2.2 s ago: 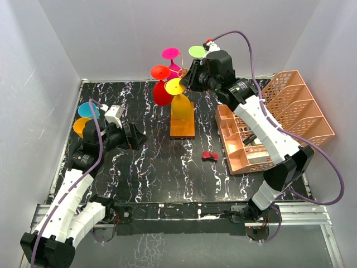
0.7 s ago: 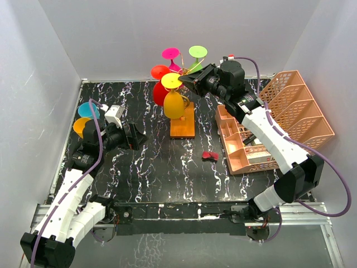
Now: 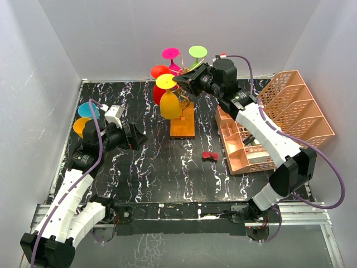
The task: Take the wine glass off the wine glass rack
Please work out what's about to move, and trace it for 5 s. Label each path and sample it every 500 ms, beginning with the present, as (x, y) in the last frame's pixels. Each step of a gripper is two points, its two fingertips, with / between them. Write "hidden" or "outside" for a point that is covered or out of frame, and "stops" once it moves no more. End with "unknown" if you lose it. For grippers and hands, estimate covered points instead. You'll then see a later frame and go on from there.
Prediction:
yellow wine glass: (170, 99) (172, 94) (182, 94) (188, 118) (179, 137) (176, 128) (175, 134) (174, 140) (165, 145) (128, 152) (93, 156)
robot's left gripper: (133, 134)/(149, 137) (133, 134)/(149, 137) (133, 134)/(149, 137) (133, 135)/(149, 137) (150, 143)/(154, 136) (157, 136)/(149, 129) (160, 137)/(152, 132) (160, 138)/(159, 137) (158, 140)/(158, 139) (120, 150)/(121, 149) (92, 148)/(92, 148)
robot's right gripper: (174, 78)/(175, 79) (178, 73)/(178, 74) (189, 75)/(190, 76) (196, 103)/(197, 104) (193, 124)/(193, 124) (200, 114)/(199, 115) (200, 123)/(199, 123) (202, 132)/(201, 134) (203, 136)/(210, 144) (213, 133)/(227, 142) (213, 132)/(229, 141)

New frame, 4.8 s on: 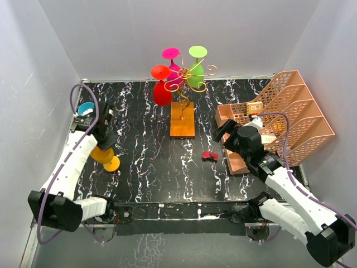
yellow wine glass: (104, 156) (82, 155) (83, 150) stops
red wine glass: (162, 88) (162, 88) (162, 88) (162, 88) (162, 88) (162, 88) (162, 88) (160, 89) (160, 89) (157, 86) (146, 84)
robot's left gripper: (108, 147)/(109, 146) (82, 146)/(82, 145) (84, 142)/(84, 141) (80, 145)/(89, 134) (79, 130)/(94, 113) (125, 103)/(138, 91) (142, 76)/(155, 63) (149, 79)/(161, 70) (151, 76)/(159, 70) (151, 73)/(154, 71) (152, 70)/(153, 70)
robot's right gripper: (213, 131)/(228, 140) (212, 133)/(227, 141) (211, 133)/(227, 141) (213, 131)/(228, 140) (213, 131)/(229, 138) (213, 134)/(228, 141) (216, 131)/(232, 138) (218, 132)/(234, 139) stops

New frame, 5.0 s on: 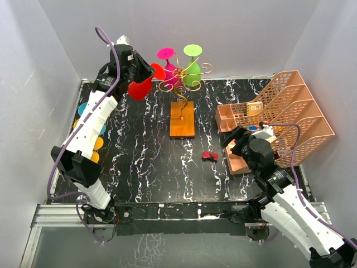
red wine glass: (145, 84) (147, 82) (150, 83) (156, 85) (158, 87) (148, 94) (143, 116) (163, 137) (170, 145) (174, 145) (186, 132)
robot's left gripper: (152, 70)/(153, 70) (154, 67)/(155, 67) (155, 62)/(156, 61) (163, 66)/(164, 65) (162, 70)/(163, 69) (151, 79)/(151, 78) (151, 119)/(151, 119) (164, 136)/(164, 136) (169, 142)/(170, 142) (163, 139)/(171, 140) (162, 128)/(167, 130)
robot's right gripper: (220, 133)/(236, 140) (221, 132)/(236, 139) (222, 132)/(237, 139) (222, 132)/(238, 139) (222, 133)/(238, 140) (220, 133)/(237, 139) (198, 141)/(210, 136) (181, 146)/(180, 145) (174, 147)/(174, 147) (182, 146)/(182, 146) (206, 136)/(205, 136)

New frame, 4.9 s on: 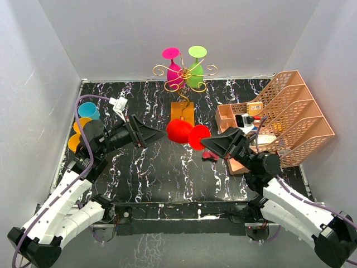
red wine glass: (186, 133) (189, 127) (188, 131) (184, 134) (165, 135) (135, 133) (114, 118) stops
robot's left gripper: (161, 131)/(168, 133) (170, 130)/(168, 130) (171, 132)/(167, 132) (171, 133)/(170, 133) (166, 132)/(166, 132) (140, 131)/(141, 130) (119, 114)/(120, 114) (117, 113)/(118, 113) (116, 114)/(117, 114) (109, 106)/(121, 102) (129, 90)/(141, 82)
robot's right gripper: (201, 139)/(200, 139) (213, 132)/(211, 132) (216, 133)/(214, 133) (213, 134)/(208, 135) (208, 134)/(213, 139) (204, 136)/(219, 142) (200, 136)/(216, 138) (203, 136)/(220, 137) (203, 137)/(220, 138) stops

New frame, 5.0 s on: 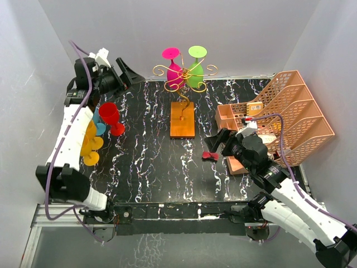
robot's left gripper: (132, 88)/(144, 78) (141, 63)/(150, 52) (159, 59)/(165, 50) (167, 57)/(171, 51) (166, 56)/(169, 52) (167, 51)/(168, 51) (168, 49)/(168, 48) (171, 45)/(171, 45) (175, 46)/(175, 45) (172, 45)/(172, 44) (174, 42)/(174, 41)
robot's right gripper: (205, 138)/(222, 139) (208, 137)/(224, 140) (208, 135)/(224, 137) (210, 134)/(227, 136) (211, 133)/(228, 135) (211, 134)/(228, 136) (212, 134)/(229, 136) (213, 134)/(230, 136) stops

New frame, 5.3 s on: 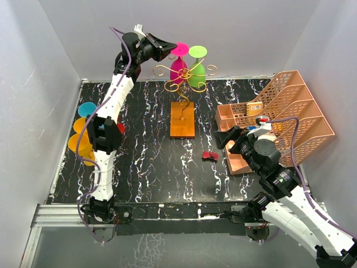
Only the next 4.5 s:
pink wine glass: (179, 65) (176, 69) (147, 76) (122, 88) (139, 131) (157, 153) (167, 155) (175, 154) (183, 140) (185, 133)
robot's left gripper: (176, 46)/(176, 45) (173, 49)/(174, 48) (146, 45)/(146, 44) (122, 72)/(123, 71) (135, 115)/(136, 115) (166, 139)/(166, 139) (173, 142)/(174, 142) (168, 140)/(178, 136) (156, 129)/(161, 120) (162, 128)/(161, 120)
robot's right gripper: (214, 132)/(230, 134) (212, 132)/(229, 135) (211, 133)/(227, 135) (203, 134)/(218, 136) (183, 141)/(189, 143) (176, 146)/(178, 152) (178, 148)/(179, 149) (181, 148)/(181, 148) (195, 140)/(195, 141) (210, 128)/(209, 128)

